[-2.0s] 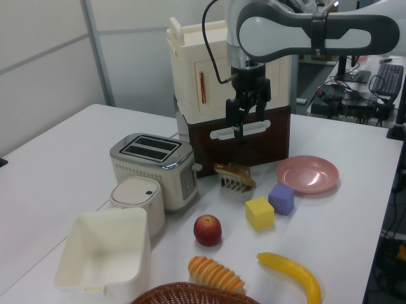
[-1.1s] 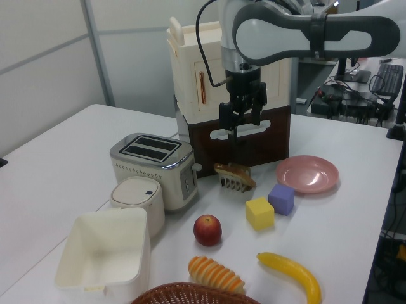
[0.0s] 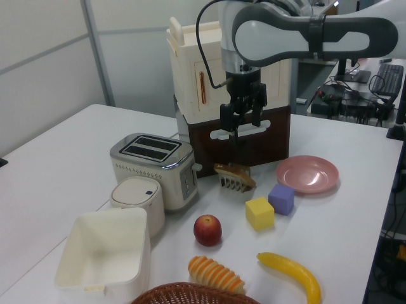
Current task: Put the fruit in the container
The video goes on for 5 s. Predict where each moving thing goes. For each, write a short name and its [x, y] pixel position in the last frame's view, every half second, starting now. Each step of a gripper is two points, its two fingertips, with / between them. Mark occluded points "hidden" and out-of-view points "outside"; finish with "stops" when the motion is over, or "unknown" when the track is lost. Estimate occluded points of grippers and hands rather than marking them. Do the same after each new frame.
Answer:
gripper: [256, 126]/[235, 141] [253, 137]/[232, 153] [224, 176]/[203, 193] [218, 189]/[199, 207] [223, 195]/[204, 214] [233, 204]/[217, 225] [229, 208]/[214, 230] [221, 208]/[207, 232] [218, 210]/[205, 233] [219, 208]/[207, 232] [218, 212]/[208, 231]

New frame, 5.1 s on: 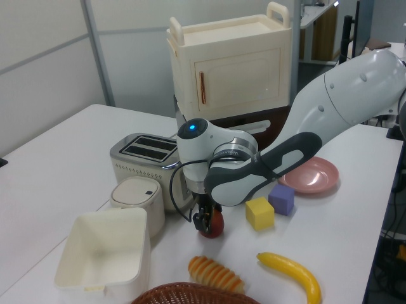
red apple: [211, 223] [209, 219] [198, 202] [166, 203] [132, 223] [121, 235] [122, 241] [120, 248] [111, 270] stops
gripper: [218, 212]/[208, 231] [218, 210]/[208, 229] [213, 189]/[201, 209] [178, 186]/[165, 208] [139, 212]/[127, 236] [129, 219]/[120, 244] [131, 226]/[122, 252] [133, 222]/[120, 253] [133, 219]/[120, 249] [222, 151]/[200, 176] [270, 110]/[246, 128]

